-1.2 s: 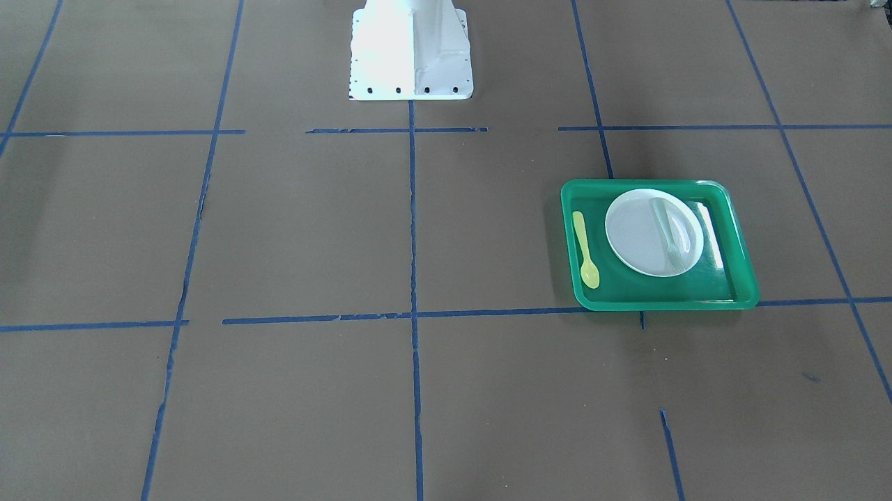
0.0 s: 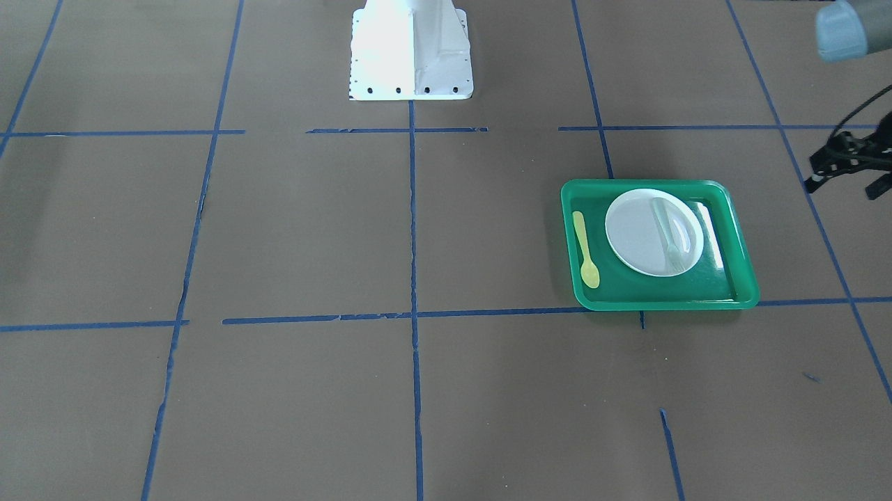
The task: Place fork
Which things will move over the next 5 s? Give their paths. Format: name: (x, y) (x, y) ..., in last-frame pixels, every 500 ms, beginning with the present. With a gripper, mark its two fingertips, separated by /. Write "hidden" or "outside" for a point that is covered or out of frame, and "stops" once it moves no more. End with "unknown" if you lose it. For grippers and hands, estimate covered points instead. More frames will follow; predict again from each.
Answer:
pale translucent plastic fork: (668, 232) (668, 232) (668, 232) (668, 232) (668, 232) (668, 232) (672, 231) (682, 229) (692, 226) (703, 228) (714, 232)
robot's left gripper: (864, 196)/(809, 189) (734, 209)/(684, 207) (699, 235)/(654, 235) (684, 233)/(640, 233) (679, 233)/(638, 233) (670, 236)/(646, 236) (667, 236)/(649, 236) (661, 233)/(654, 233) (683, 222)/(675, 221) (715, 229)/(706, 229) (719, 233)/(711, 232)

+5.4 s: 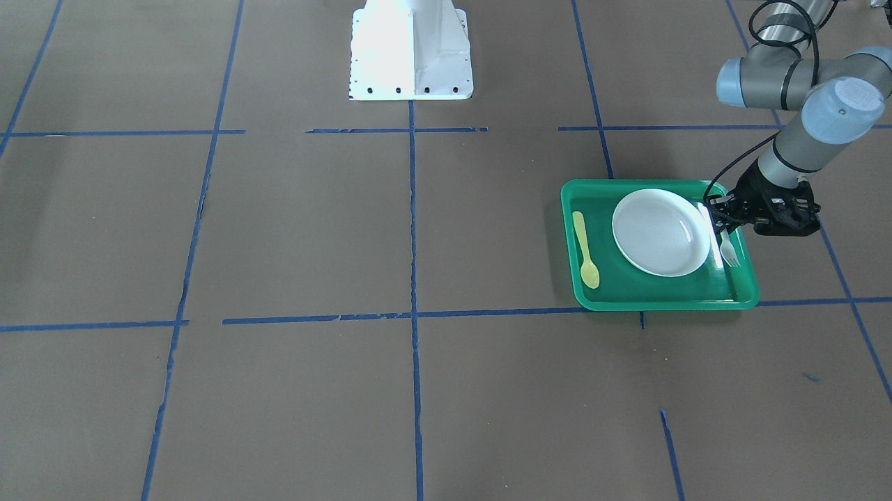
robot's left gripper: (720, 233)/(712, 233) (732, 233)/(702, 231) (791, 232)/(740, 225) outside/(851, 203) outside outside stops

